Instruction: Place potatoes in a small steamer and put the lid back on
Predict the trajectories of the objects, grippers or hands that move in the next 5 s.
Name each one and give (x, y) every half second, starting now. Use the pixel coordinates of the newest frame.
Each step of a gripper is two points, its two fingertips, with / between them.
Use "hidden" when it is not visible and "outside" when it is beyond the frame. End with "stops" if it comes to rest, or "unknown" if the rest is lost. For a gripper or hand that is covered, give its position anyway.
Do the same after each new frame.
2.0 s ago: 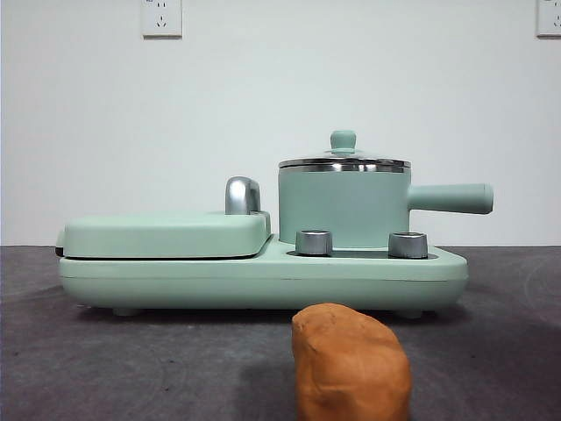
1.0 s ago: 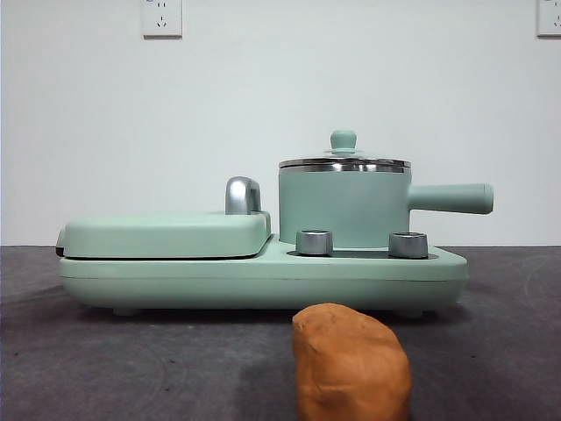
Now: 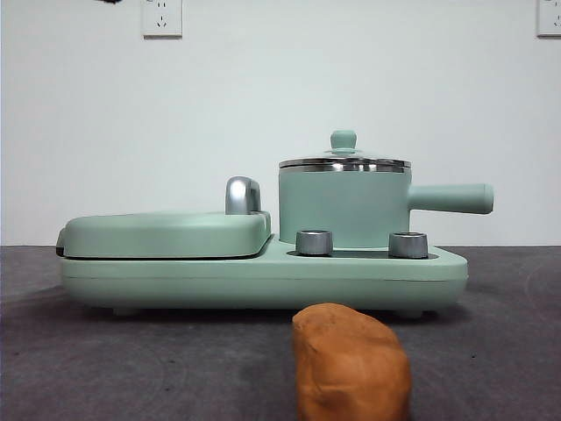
glass lid with green knob: (345, 157) (345, 157) (345, 157) (345, 157) (345, 157) (345, 157) (345, 157) (339, 148) (317, 107) (252, 85) (217, 84)
left gripper: (121, 1)/(145, 0) (159, 10)/(195, 0) (225, 34)/(277, 0) (281, 84)/(342, 60) (307, 132)/(366, 117) (320, 145)/(364, 137) (328, 148)/(361, 144) (329, 138)/(352, 135) (305, 93)/(328, 89) (241, 68)/(265, 66) (206, 66)/(231, 65)
right gripper: outside outside outside outside outside outside outside outside (486, 0)/(551, 64) (382, 106)/(477, 150) (287, 258)/(414, 277)

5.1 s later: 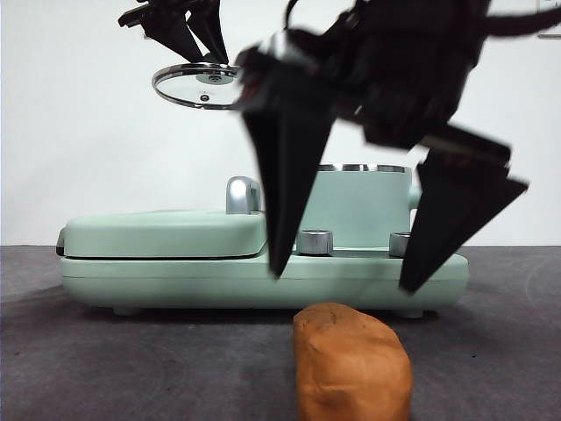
orange-brown potato: (352, 367) (355, 368) (363, 364) (365, 291) (360, 131) (343, 146) (338, 188) hidden hidden hidden hidden
glass lid with green knob: (213, 84) (213, 84) (213, 84) (211, 85) (207, 86) (206, 87) (206, 87) (206, 87) (207, 87) (223, 84) (257, 89)
left gripper: (202, 67)/(227, 66) (202, 67)/(227, 66) (202, 67)/(227, 66) (201, 67)/(225, 66) (197, 68)/(221, 67) (195, 68)/(220, 68) (195, 68)/(220, 68) (195, 68)/(220, 68) (197, 68)/(221, 67) (212, 65)/(237, 64) (246, 69)/(271, 68)
right gripper: (276, 277)/(407, 293) (275, 367)/(402, 358) (297, 377)/(397, 353) (308, 297)/(392, 273) (327, 131)/(384, 123) (319, 146)/(360, 142) (321, 185)/(357, 182) (326, 178)/(365, 178) (329, 133)/(386, 144) (346, 51)/(406, 68) outside

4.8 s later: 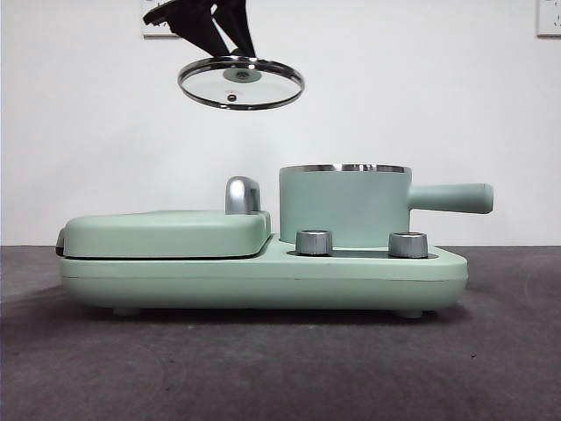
glass lid with green knob: (241, 82) (283, 103) (321, 125) (338, 141) (345, 150) (346, 152) (344, 153) (344, 153) (349, 153) (346, 156) (345, 157)
left gripper: (231, 61)/(255, 60) (273, 83)/(298, 81) (310, 106)/(335, 105) (327, 127)/(351, 125) (333, 138)/(356, 136) (334, 142)/(358, 140) (332, 146)/(356, 143) (333, 146)/(357, 142) (336, 145)/(359, 140) (334, 147)/(356, 144) (331, 150)/(379, 143)

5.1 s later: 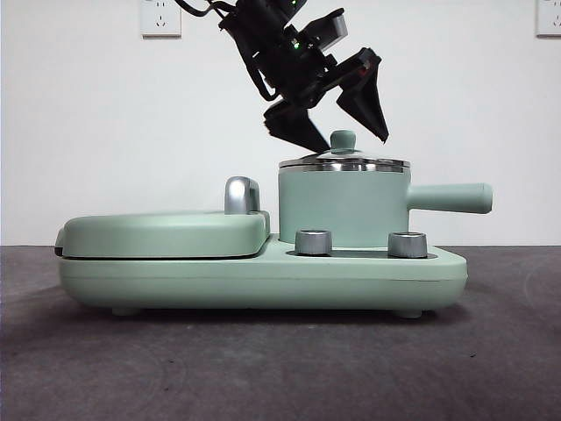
left gripper: (330, 151)/(385, 143) (249, 29)/(299, 8) outside outside outside outside outside outside outside outside outside

